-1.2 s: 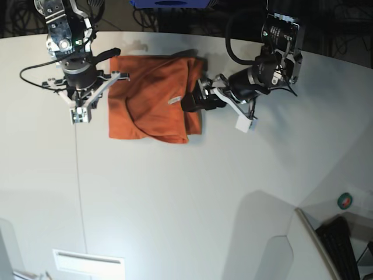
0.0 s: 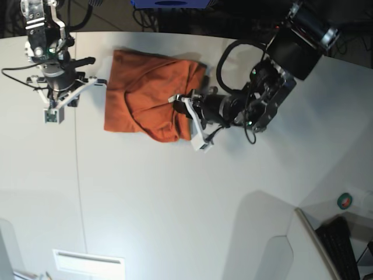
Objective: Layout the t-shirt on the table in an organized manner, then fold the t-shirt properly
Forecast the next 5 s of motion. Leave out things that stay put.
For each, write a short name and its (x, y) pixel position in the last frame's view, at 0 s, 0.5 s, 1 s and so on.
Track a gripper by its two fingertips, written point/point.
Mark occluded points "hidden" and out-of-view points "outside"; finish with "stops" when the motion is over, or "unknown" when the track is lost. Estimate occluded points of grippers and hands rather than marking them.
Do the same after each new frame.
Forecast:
orange t-shirt: (153, 95) (146, 92) (137, 91) (135, 93) (134, 97) stops
robot's left gripper: (181, 105)/(178, 105) (158, 131)/(157, 128) (135, 116)/(135, 113) (131, 116)/(131, 113) (124, 133)/(127, 113) (128, 184)/(123, 149) (212, 140)/(212, 140) (245, 42)/(245, 42) outside outside (241, 6)/(241, 6)
robot's right gripper: (73, 108)/(72, 108) (52, 98)/(52, 98) (54, 90)/(54, 90) (54, 88)/(54, 88) (54, 88)/(54, 88) (55, 89)/(55, 89) (35, 97)/(35, 97) outside outside outside outside

